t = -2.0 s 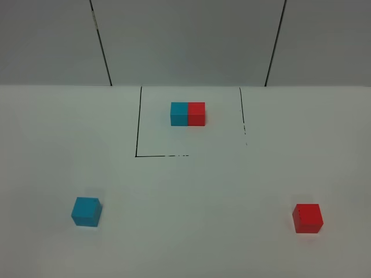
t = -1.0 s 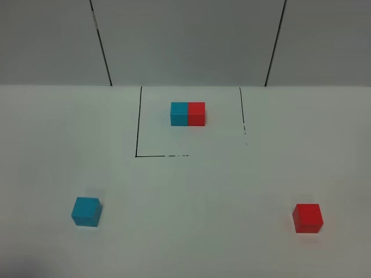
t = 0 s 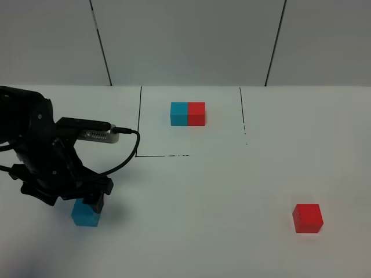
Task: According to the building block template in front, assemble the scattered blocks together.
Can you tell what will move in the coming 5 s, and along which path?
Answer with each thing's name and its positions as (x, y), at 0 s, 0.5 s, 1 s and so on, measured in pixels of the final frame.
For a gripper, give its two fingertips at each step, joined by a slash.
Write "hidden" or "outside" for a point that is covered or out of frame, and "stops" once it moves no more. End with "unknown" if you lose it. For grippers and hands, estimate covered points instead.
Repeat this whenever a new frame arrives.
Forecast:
blue cube: (87, 211) (87, 212) (86, 212) (97, 178) (162, 177) (178, 190) (184, 199) stops
left gripper: (97, 211)/(52, 204) (98, 217)/(62, 212) (99, 224)/(72, 220) (102, 191)/(87, 174) (153, 196)/(154, 173) (170, 208)/(173, 184) (178, 217)/(180, 192) (182, 218)/(182, 193) (176, 222)/(179, 188) (167, 184)/(163, 166) (106, 150)/(94, 141)

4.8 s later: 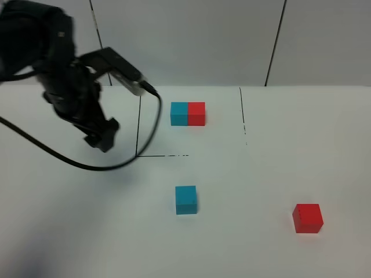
right gripper: outside outside outside outside outside outside outside outside outside (322, 231)/(369, 234) (274, 221)/(328, 221)

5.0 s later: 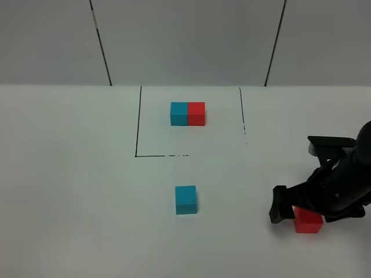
red cube: (308, 218) (307, 218) (295, 211) (284, 204) (267, 197) (249, 197) (232, 203) (224, 201) (219, 203) (215, 200) (211, 199)
right gripper: (274, 221)/(328, 221) (281, 227)/(334, 224) (277, 223)/(315, 214) (274, 218)/(295, 205) (274, 214)/(280, 194) (268, 216)/(263, 191) (251, 219)/(246, 195) (242, 215)/(237, 191) (237, 218)/(233, 193) (233, 218)/(229, 192) (228, 217)/(225, 191)

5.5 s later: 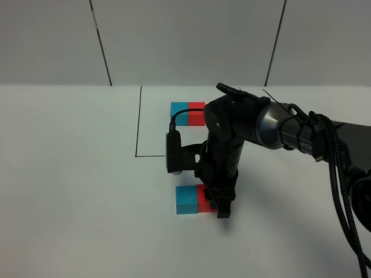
right gripper: (224, 216)/(221, 191) (220, 217)/(219, 191) (217, 217)/(217, 191) (215, 216)/(216, 190) (220, 200)/(227, 173) (279, 149)/(292, 137) outside outside outside outside outside

